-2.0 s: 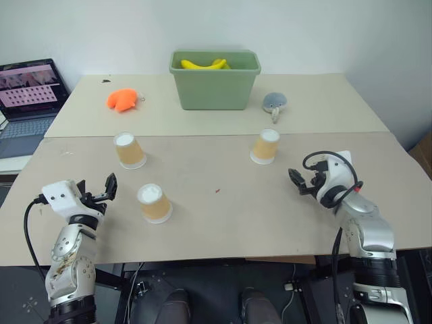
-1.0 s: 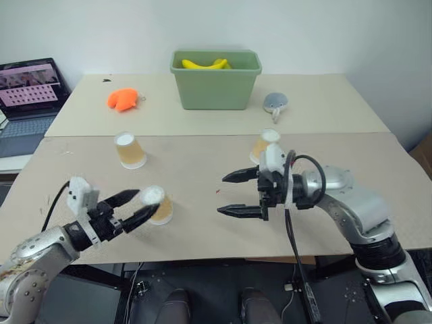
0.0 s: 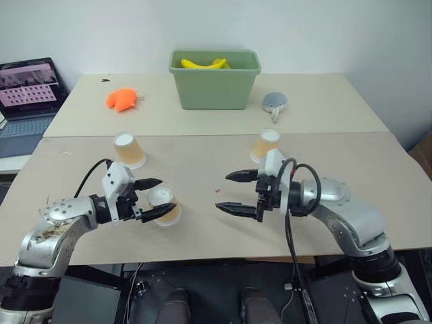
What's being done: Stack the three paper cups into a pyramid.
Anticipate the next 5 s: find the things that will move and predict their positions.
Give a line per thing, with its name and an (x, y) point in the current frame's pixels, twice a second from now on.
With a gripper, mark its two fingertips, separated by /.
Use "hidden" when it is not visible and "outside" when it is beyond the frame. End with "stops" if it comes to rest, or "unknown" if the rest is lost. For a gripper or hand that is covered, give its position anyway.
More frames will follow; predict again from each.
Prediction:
brown paper cup: (165, 207) (164, 206) (184, 179) (216, 181) (219, 181) (222, 181) stops
brown paper cup: (130, 151) (130, 151) (133, 150) (130, 150) (129, 150) (132, 149) (132, 149) (136, 148) (136, 148) (138, 147) (141, 146)
left gripper: (177, 205)/(163, 182) (176, 202)/(165, 184) (195, 175)/(187, 159) (228, 180)/(225, 163) (229, 182)/(228, 164) (220, 179)/(212, 155) (200, 141)/(181, 128) (167, 142)/(135, 140) (150, 157)/(119, 158) (152, 146)/(122, 147) (152, 138)/(123, 138)
right gripper: (215, 205)/(225, 178) (215, 205)/(226, 178) (216, 191)/(230, 167) (227, 185)/(245, 164) (233, 184)/(253, 163) (235, 184)/(254, 163) (236, 185)/(255, 165) (238, 184)/(257, 165) (236, 185)/(253, 164) stops

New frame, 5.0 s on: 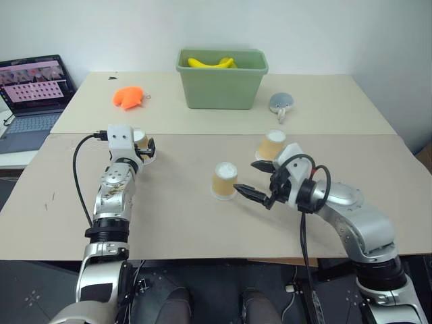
brown paper cup: (141, 146) (142, 146) (152, 139) (194, 156) (193, 174) (194, 180) (193, 182) (193, 182) (192, 182) stops
brown paper cup: (271, 147) (271, 147) (271, 147) (265, 146) (266, 146) (266, 146) (266, 146) (266, 146) (265, 145) stops
left gripper: (152, 138)/(123, 138) (146, 134)/(130, 135) (156, 124)/(137, 124) (200, 148)/(188, 132) (201, 169)/(195, 152) (203, 178)/(198, 159) (201, 187)/(194, 162) (195, 176)/(191, 150) (194, 171)/(188, 144) (190, 171)/(182, 144) (188, 169)/(179, 143)
right gripper: (233, 185)/(250, 164) (234, 186)/(251, 165) (233, 186)/(250, 165) (233, 185)/(251, 165) (238, 182)/(257, 163) (239, 182)/(258, 163) (238, 180)/(258, 161) (239, 180)/(258, 161) (273, 161)/(296, 150) (257, 140)/(278, 130) (253, 137)/(274, 127)

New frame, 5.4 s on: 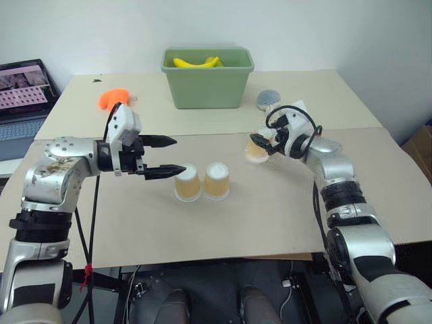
brown paper cup: (260, 144) (262, 146) (260, 146) (261, 146) (261, 146) (261, 145) (249, 115) (201, 134) (193, 148) (197, 152) (199, 153)
left gripper: (187, 168)/(178, 142) (188, 169)/(178, 143) (188, 167)/(179, 141) (187, 166)/(177, 140) (186, 165)/(176, 138) (186, 165)/(176, 138) (183, 171)/(171, 146) (180, 174)/(167, 149) (178, 174)/(165, 148) stops
right gripper: (250, 135)/(271, 124) (262, 143)/(284, 132) (257, 147)/(278, 136) (252, 136)/(272, 124) (250, 138)/(268, 128) (252, 138)/(267, 128) (239, 110)/(258, 94) (191, 129)/(206, 105) (182, 145)/(194, 120) (187, 151)/(198, 127) (192, 161)/(203, 133)

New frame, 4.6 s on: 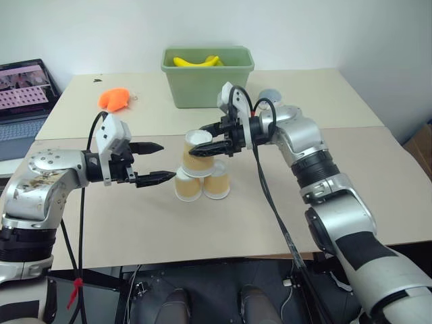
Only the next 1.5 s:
left gripper: (176, 174)/(164, 148) (176, 174)/(164, 148) (176, 174)/(164, 148) (161, 159)/(139, 144)
right gripper: (188, 152)/(199, 129) (192, 163)/(204, 134) (193, 156)/(200, 129) (246, 81)/(267, 69)

